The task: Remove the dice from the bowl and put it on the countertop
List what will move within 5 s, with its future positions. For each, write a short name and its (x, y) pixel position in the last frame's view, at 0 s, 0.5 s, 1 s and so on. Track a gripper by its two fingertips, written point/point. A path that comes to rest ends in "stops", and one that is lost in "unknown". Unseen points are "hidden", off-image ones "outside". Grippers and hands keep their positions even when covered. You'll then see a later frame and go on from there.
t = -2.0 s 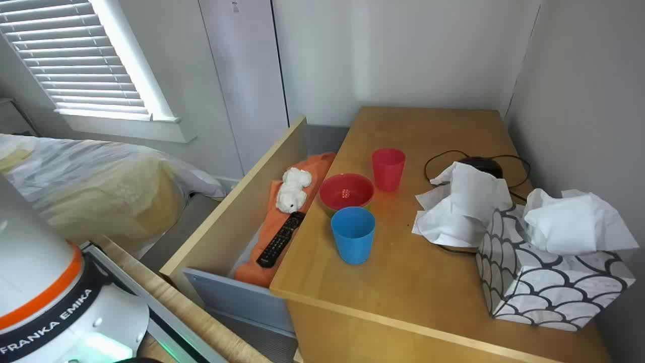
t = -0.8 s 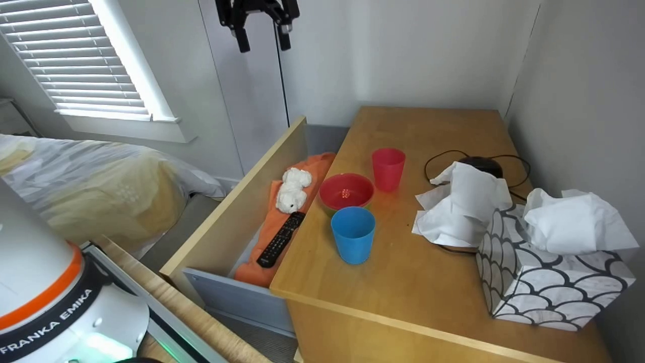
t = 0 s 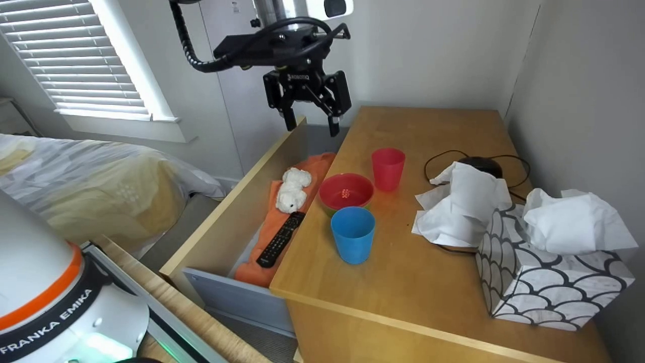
small red die: (345, 194) (345, 194) (345, 194) (345, 194) (345, 194) (345, 194) (345, 194) (345, 194) (345, 194) (353, 174) (359, 137)
gripper: (334, 134)/(294, 130) (332, 131)/(292, 128) (341, 154)/(302, 152) (347, 172)/(321, 171) (356, 182)/(331, 180) (350, 188)/(329, 186) (351, 192)/(335, 190) (351, 191)/(337, 190) (352, 197)/(341, 196) (357, 187)/(350, 186) (363, 138)/(355, 138)

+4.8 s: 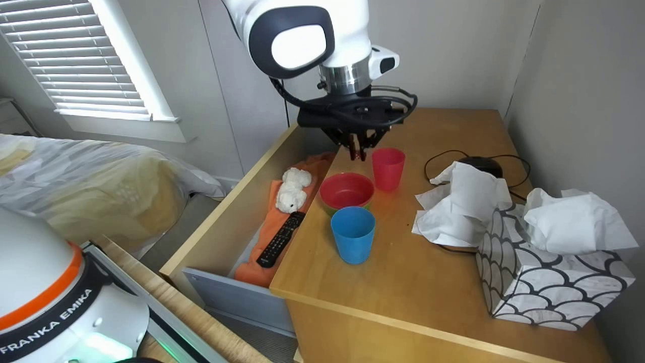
small red die: (358, 153) (362, 115) (365, 113) (379, 109) (389, 108) (392, 106) (393, 99) (395, 90) (389, 105) (376, 128) (373, 124)
gripper: (362, 159)/(354, 159) (367, 117)/(360, 117) (369, 116)/(362, 116) (378, 107)/(372, 107) (396, 111)/(390, 113) (394, 110)/(388, 113) (399, 97)/(393, 99) (407, 85)/(398, 88) (412, 77)/(388, 89) (411, 77)/(383, 90) (391, 71)/(361, 81)

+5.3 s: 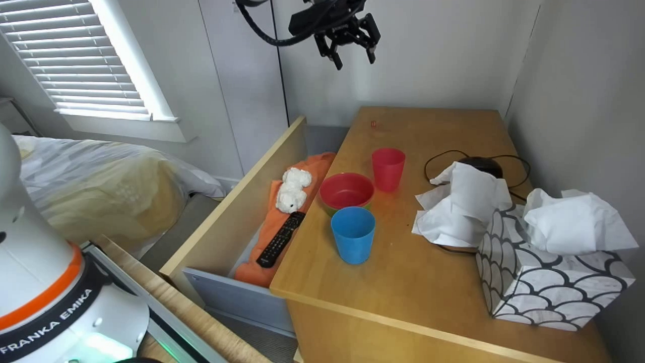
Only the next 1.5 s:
gripper: (372, 62)/(341, 68) (364, 60)/(333, 62) (365, 60)/(332, 62) (359, 39)/(320, 43)

